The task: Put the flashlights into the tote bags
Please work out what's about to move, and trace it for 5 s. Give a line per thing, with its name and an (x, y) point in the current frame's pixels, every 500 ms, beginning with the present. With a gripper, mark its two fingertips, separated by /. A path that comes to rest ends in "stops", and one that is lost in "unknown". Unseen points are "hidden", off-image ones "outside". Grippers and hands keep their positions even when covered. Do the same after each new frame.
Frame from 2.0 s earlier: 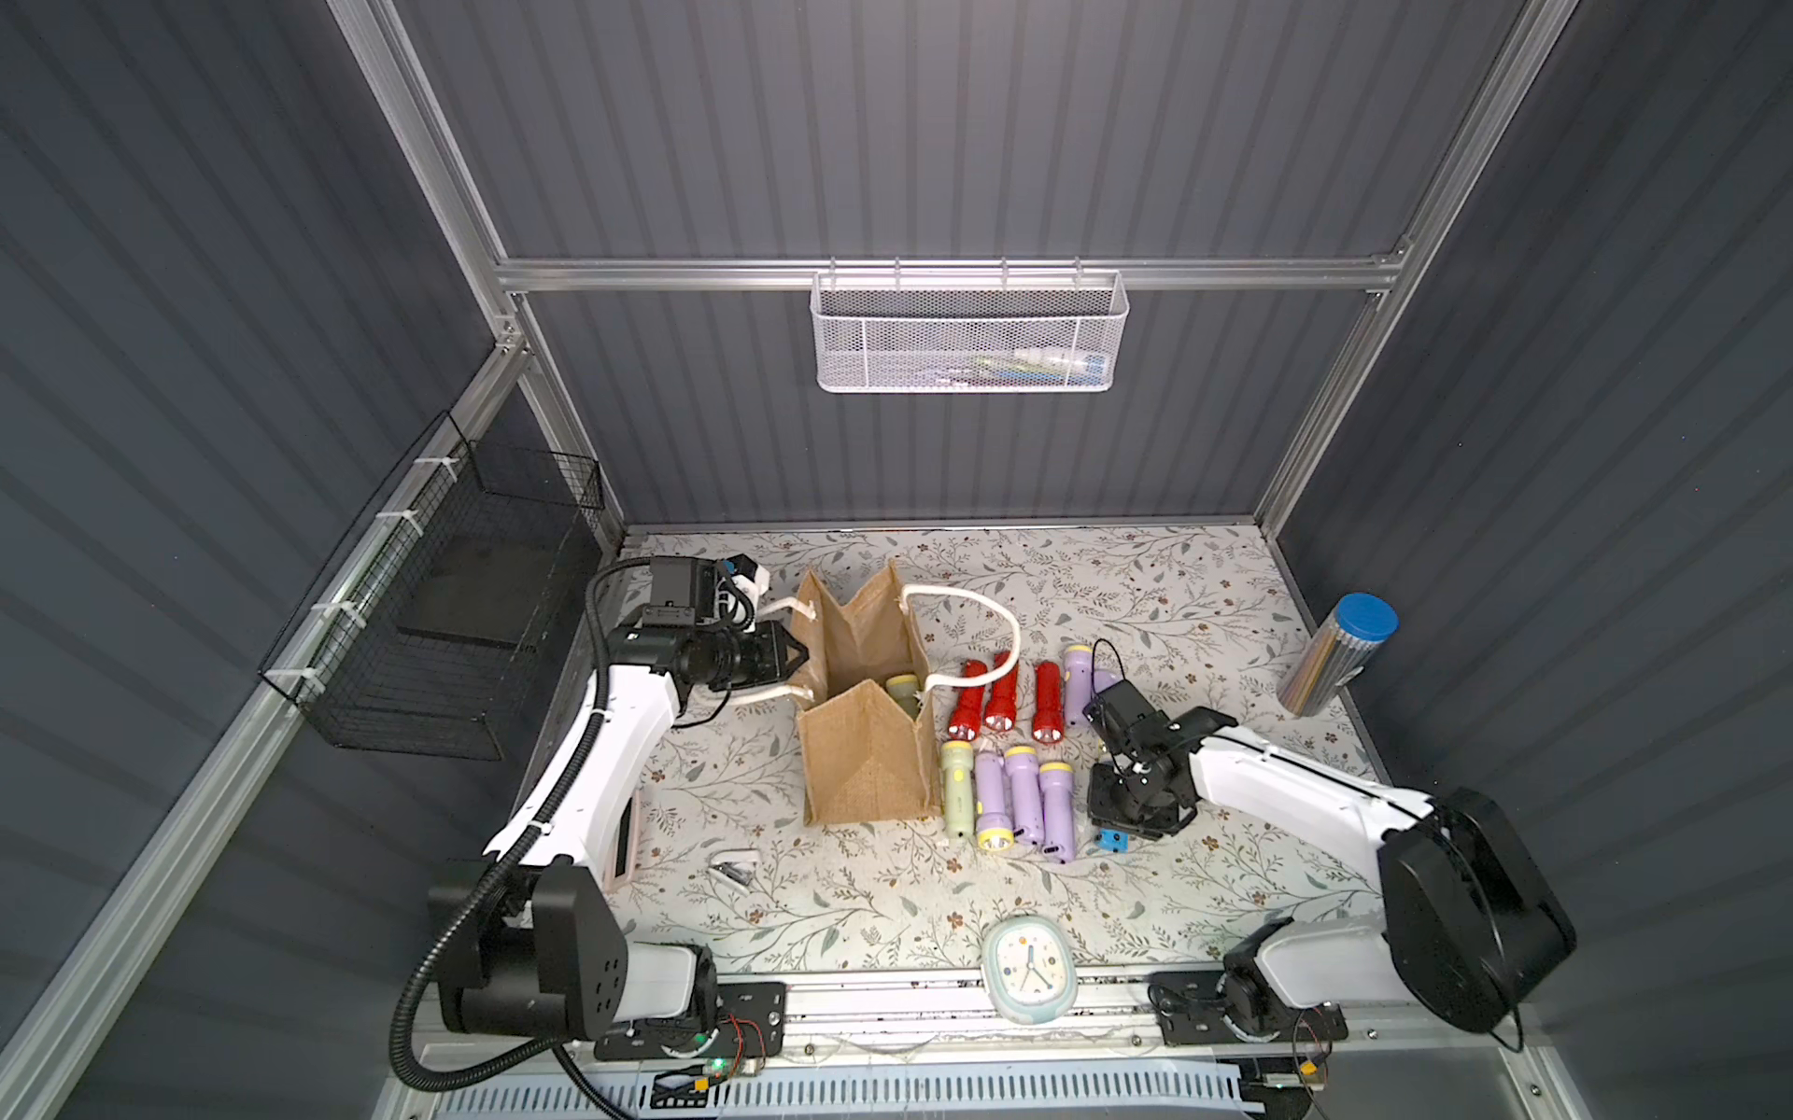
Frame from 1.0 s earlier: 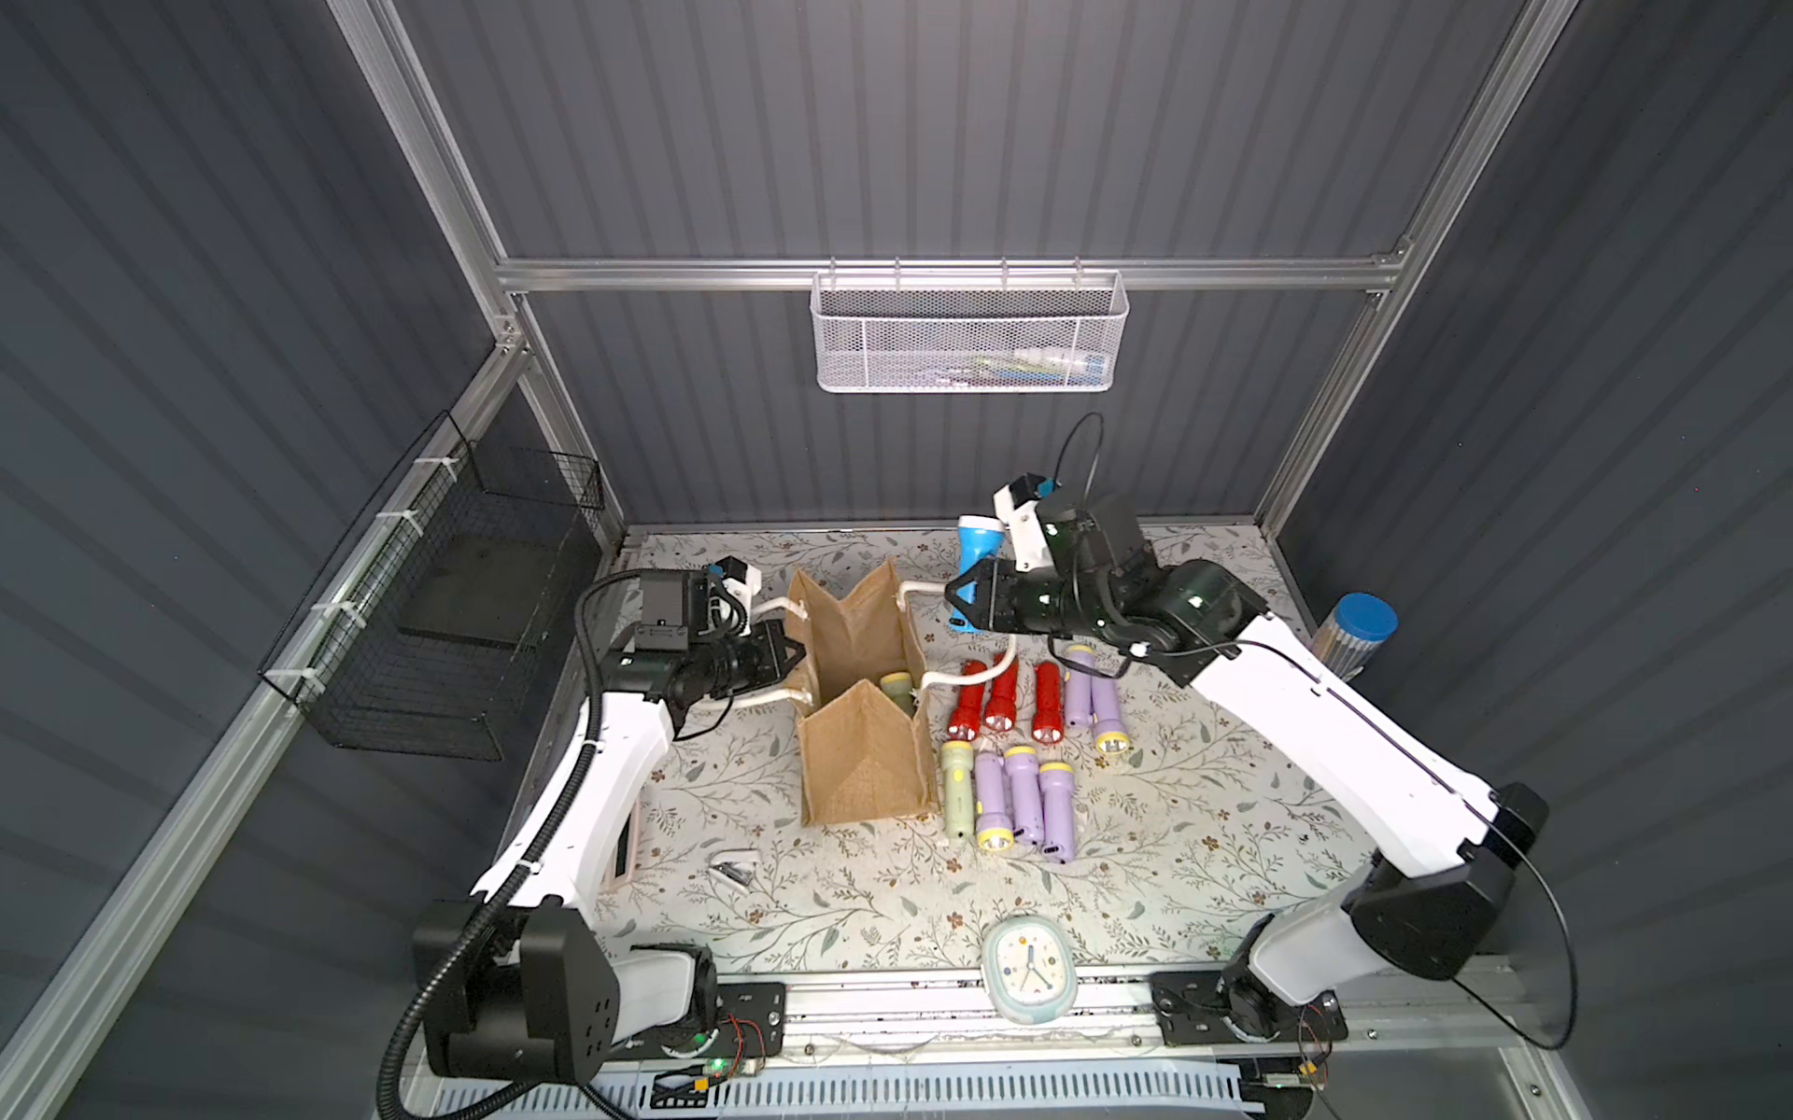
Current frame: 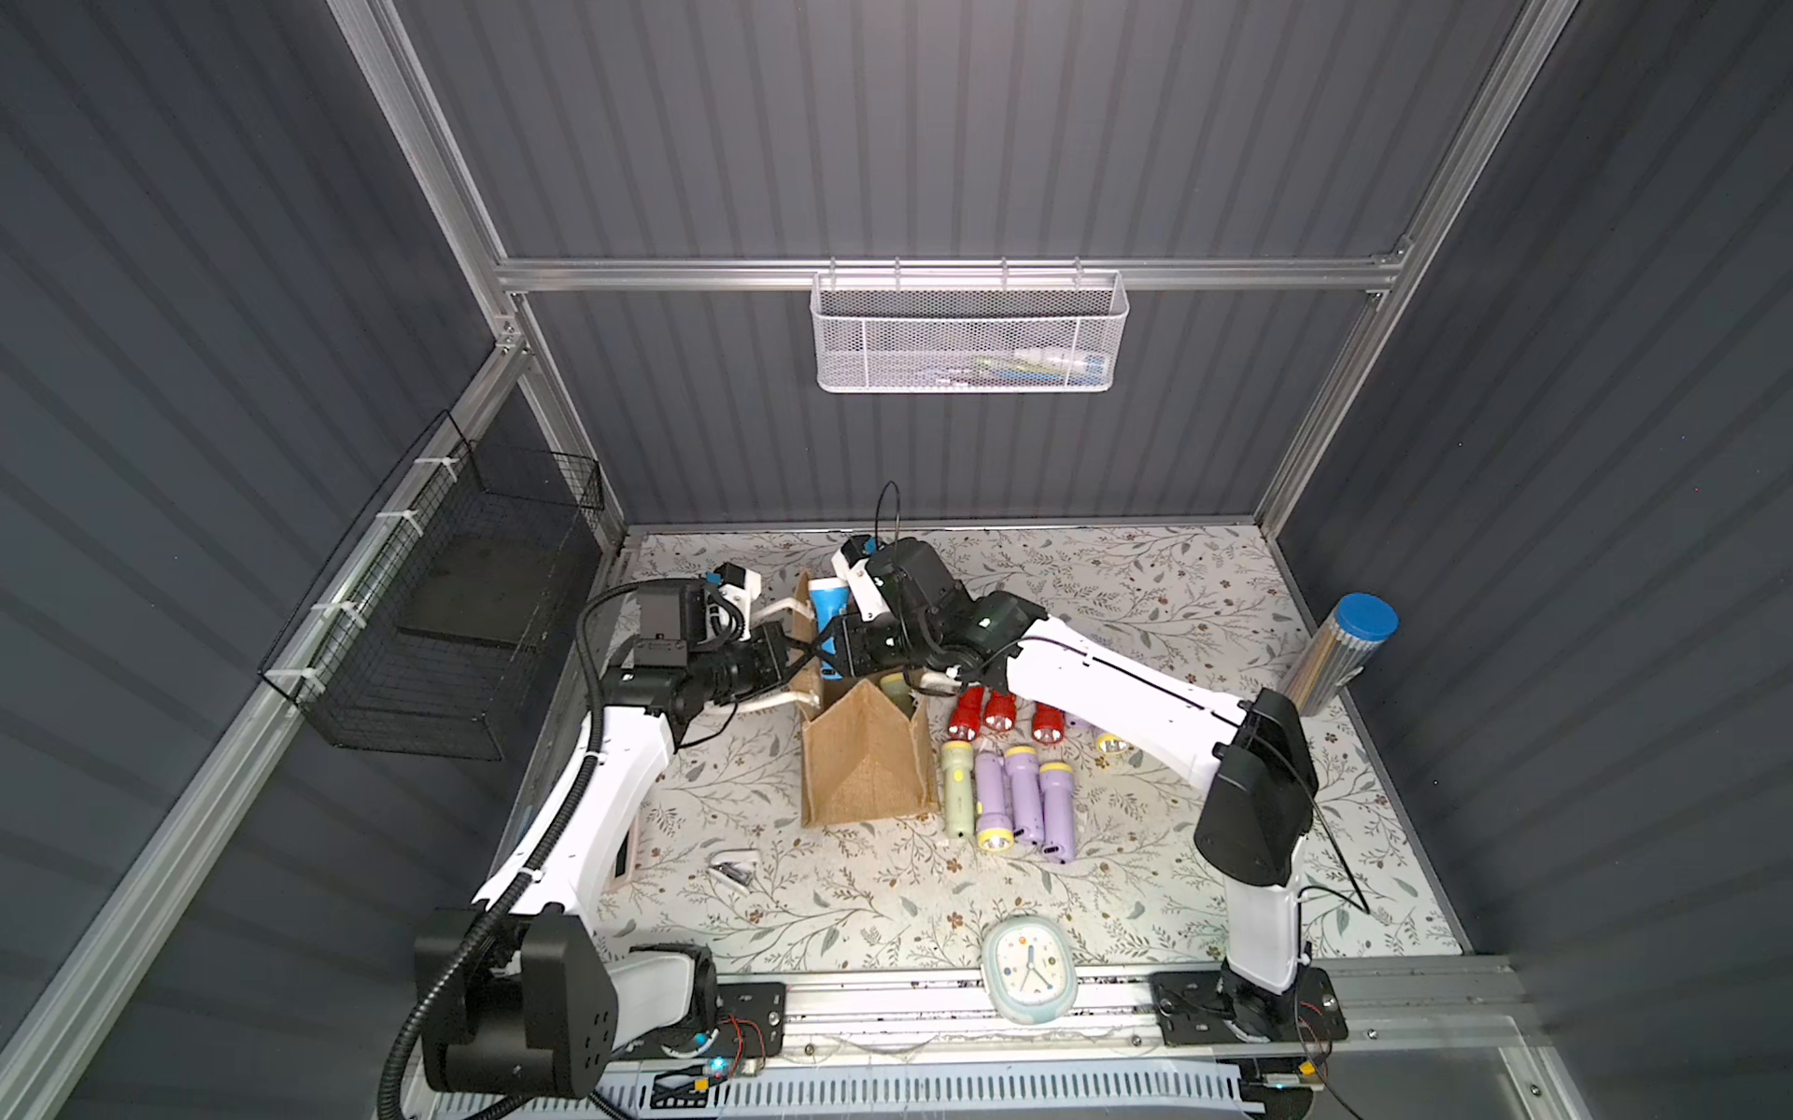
blue flashlight: (832, 627) (843, 668) (855, 708) (855, 717) hidden hidden hidden hidden hidden hidden hidden
robot's right gripper: (814, 649)/(836, 644) (835, 693)/(857, 686) (844, 742)/(865, 734) (849, 757)/(870, 748) (836, 763)/(867, 752) (839, 755)/(883, 743) (840, 667)/(883, 662) (973, 630)/(1016, 638) (1049, 745)/(1092, 757) (1049, 803)/(1089, 815) (1052, 822)/(1091, 829)

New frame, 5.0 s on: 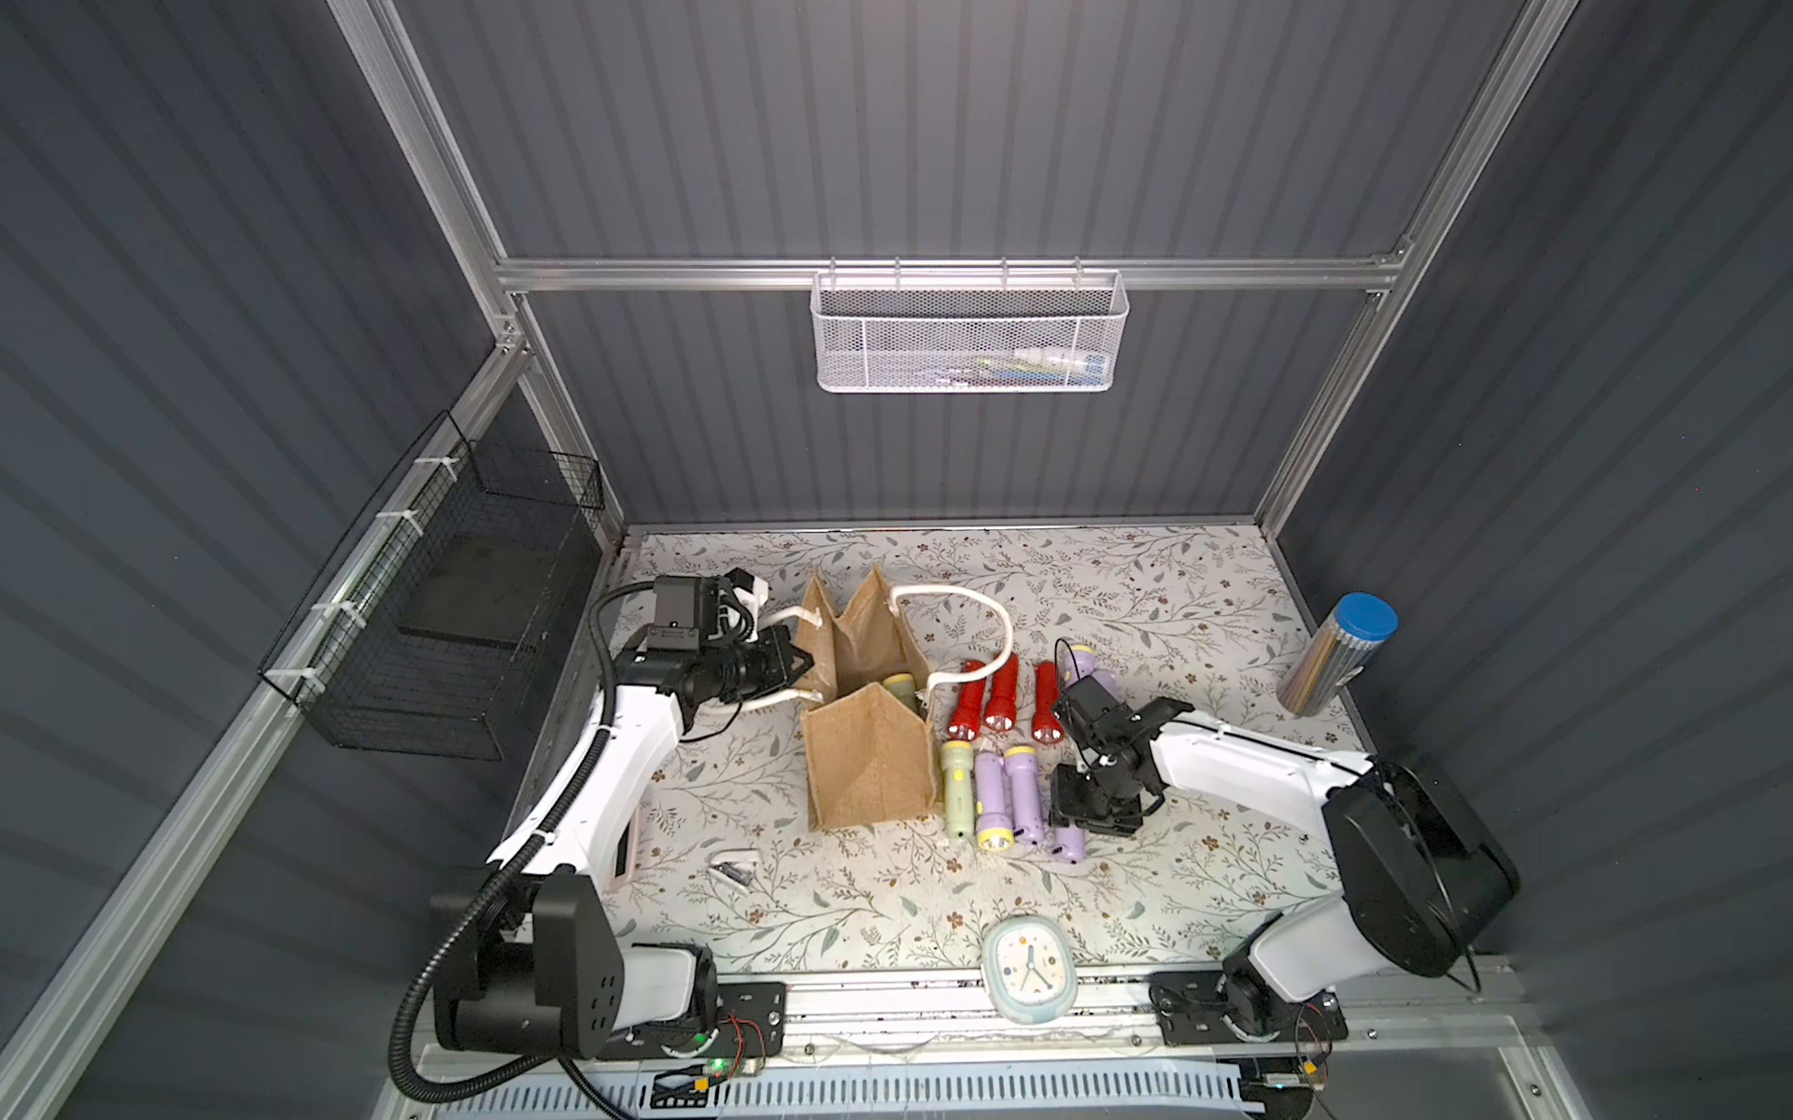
purple flashlight: (1067, 812) (1073, 812) (1073, 714) (1030, 609) (908, 600) (866, 648) (873, 674) (888, 703) (876, 710) hidden (888, 706)
robot's right gripper: (1052, 822)/(1091, 829) (1061, 823)/(1088, 826) (1056, 744)/(1082, 748) (1018, 596)/(1039, 599) (861, 607)/(881, 609) (836, 661)/(858, 659) (873, 696)/(896, 690) (879, 728)/(902, 722) (869, 734)/(897, 726) (858, 718)/(901, 707) (887, 622)/(945, 608)

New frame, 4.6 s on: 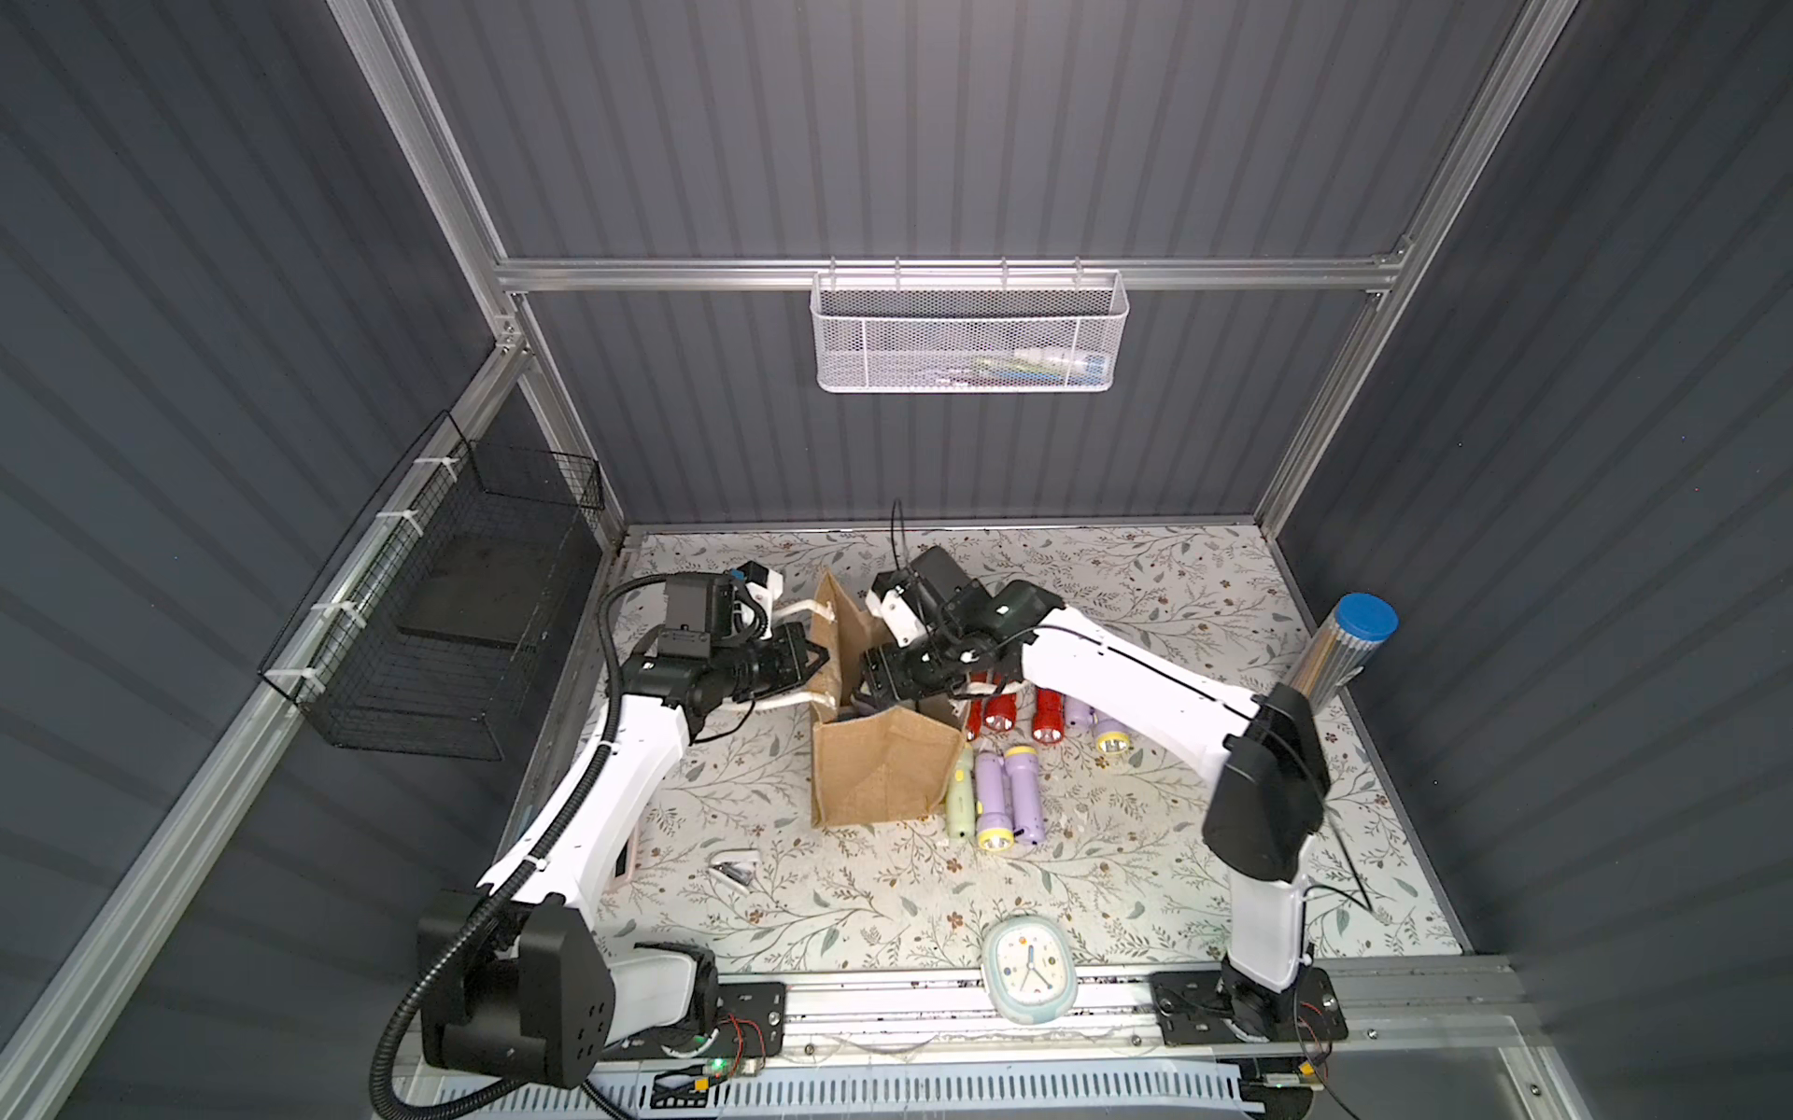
purple flashlight: (1023, 795) (1023, 795) (1023, 795) (1023, 795) (1025, 798) (1029, 799) (1035, 800) (1039, 798) hidden (1101, 596) (986, 574)
robot's right gripper: (855, 693)/(898, 683) (907, 621)/(963, 613) (1015, 687)/(1059, 716) (1054, 787)/(1109, 813) (1018, 797)/(1064, 802) (1014, 814)/(1055, 814) (1027, 831)/(1063, 830) (1035, 830)/(1062, 829) (1074, 791)/(1103, 794) (1088, 645)/(1118, 652) (958, 582)/(984, 585)

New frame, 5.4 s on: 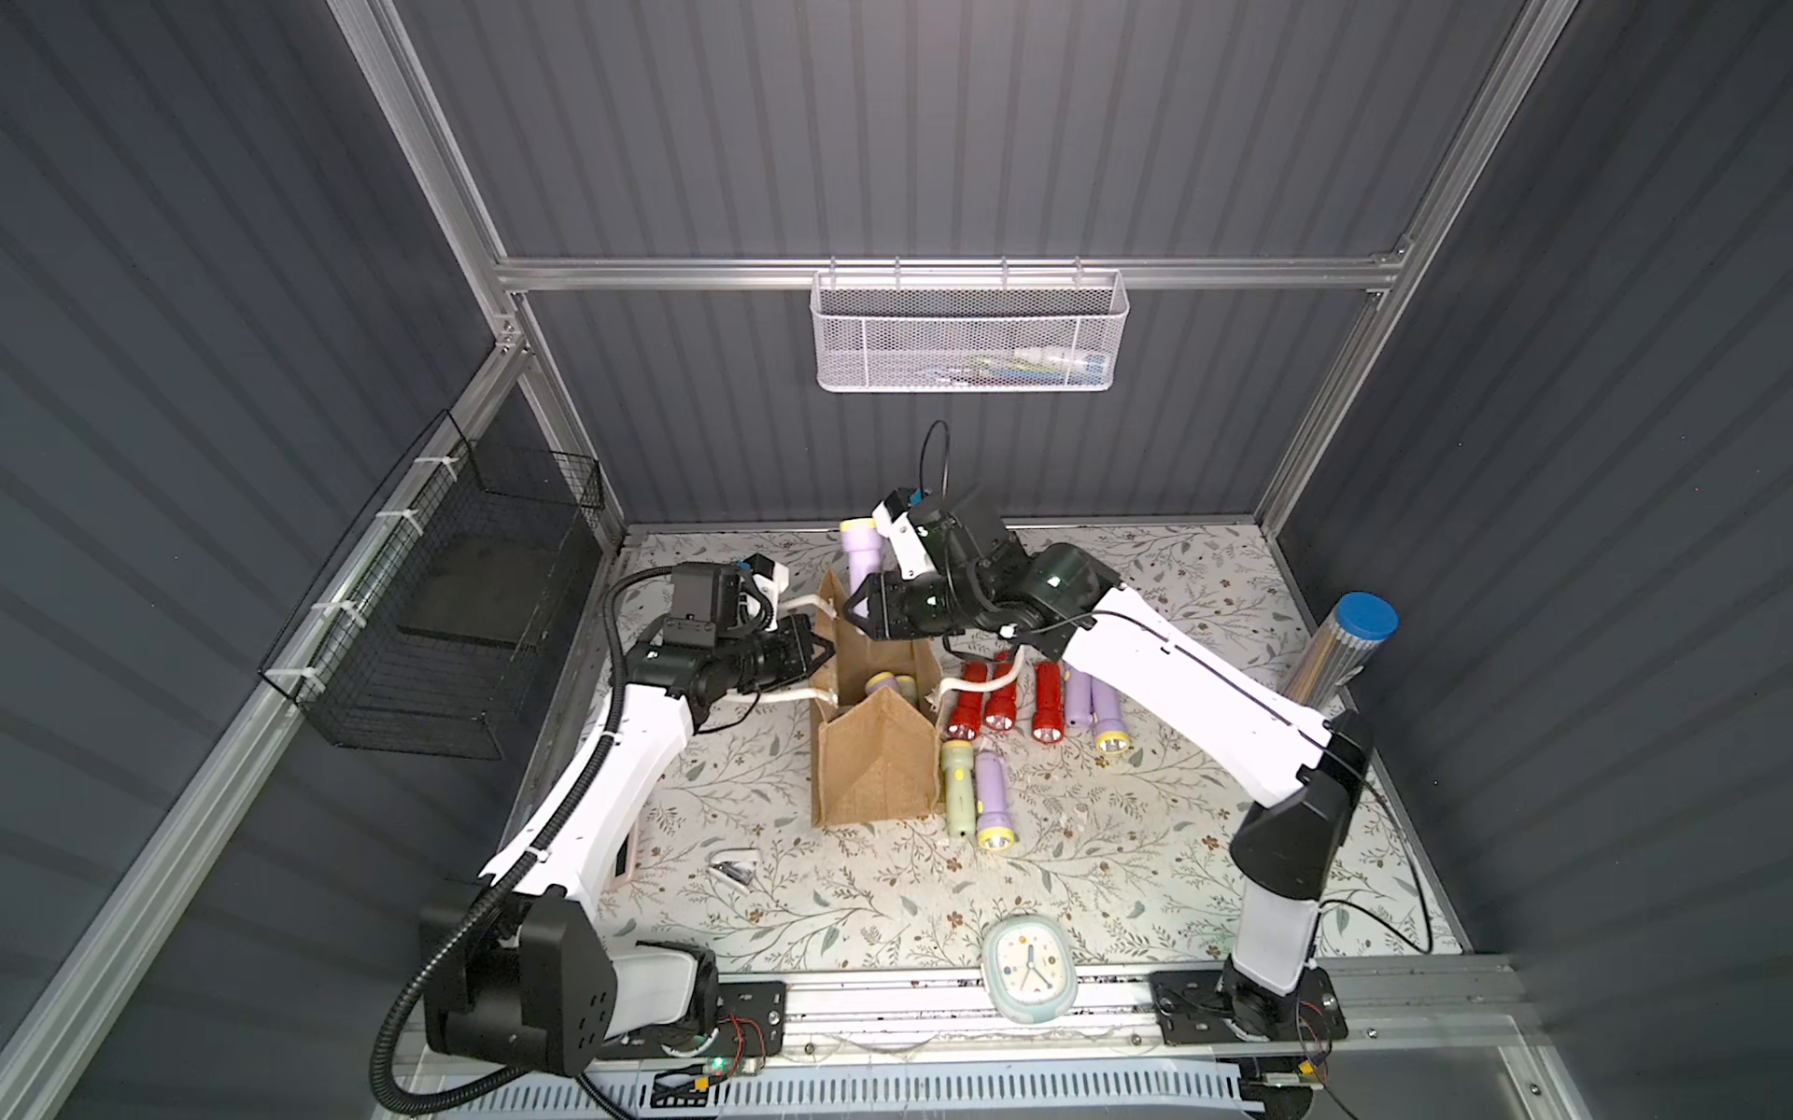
purple flashlight: (863, 574) (846, 627) (866, 675) (873, 700) hidden hidden hidden hidden (899, 689) stops
robot's right gripper: (846, 613)/(872, 612) (834, 669)/(859, 667) (858, 718)/(883, 714) (871, 753)/(896, 747) (865, 750)/(901, 740) (843, 701)/(890, 687) (919, 664)/(986, 641) (1074, 692)/(1136, 716) (1037, 766)/(1081, 791) (978, 728)/(1012, 743) (980, 770)/(1012, 779)

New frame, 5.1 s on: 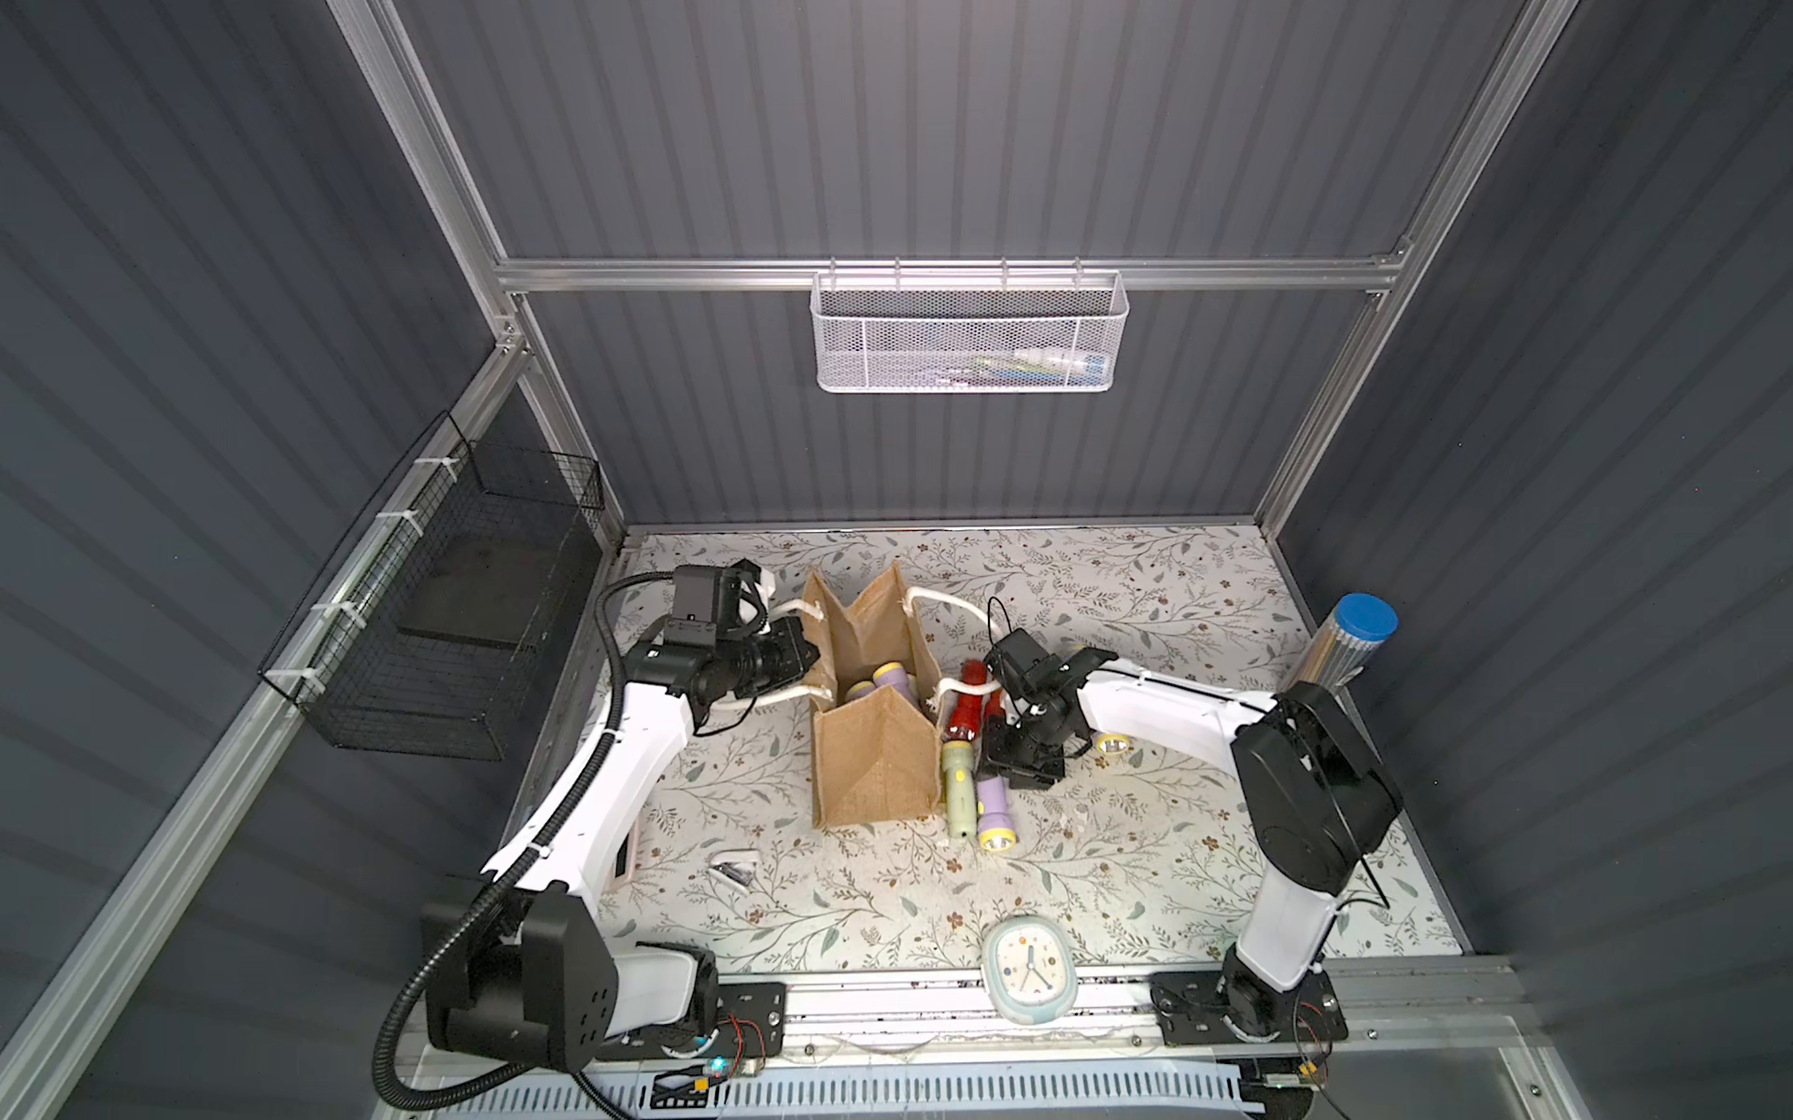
purple flashlight: (995, 798) (1000, 798) (1026, 793) (1084, 731) (1023, 643) (933, 585) (877, 633) (877, 666) (868, 676) stops
robot's right gripper: (978, 776)/(1010, 785) (984, 781)/(1018, 784) (1010, 781)/(1036, 783) (1072, 689)/(1088, 701) (1025, 574)/(1023, 592) (916, 545)/(925, 559) (851, 603)/(871, 608) (844, 647)/(868, 645) (833, 673)/(857, 669) stops

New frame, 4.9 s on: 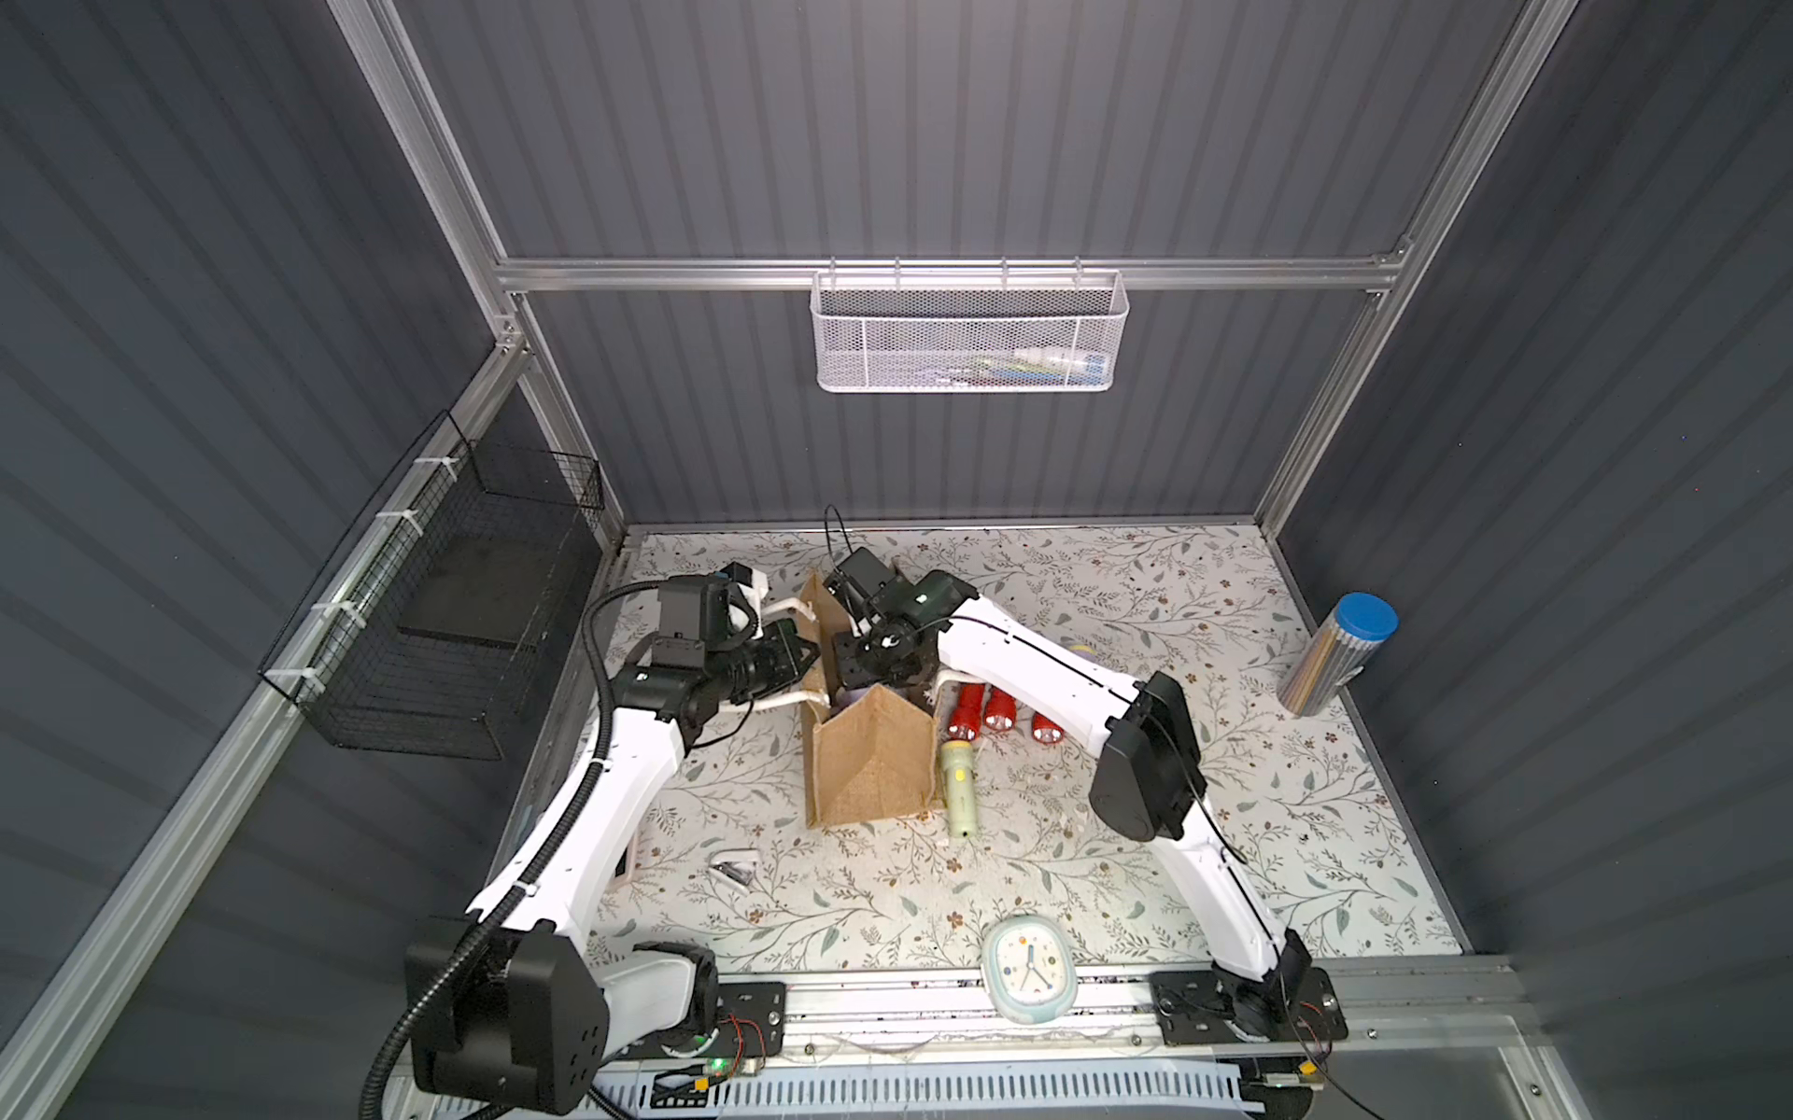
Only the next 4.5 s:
pale green flashlight: (958, 787) (958, 787) (968, 787) (1014, 788) (1042, 792) (1012, 788) (1007, 787) (1019, 789) (1030, 790) (1045, 795)
robot's right gripper: (840, 679)/(864, 675) (858, 688)/(895, 678) (843, 663)/(909, 652) (843, 635)/(910, 623) (841, 635)/(902, 634) (879, 604)/(923, 617) (990, 582)/(1028, 598) (1066, 662)/(1105, 689) (1060, 755)/(1102, 783) (1020, 793)/(1068, 804)

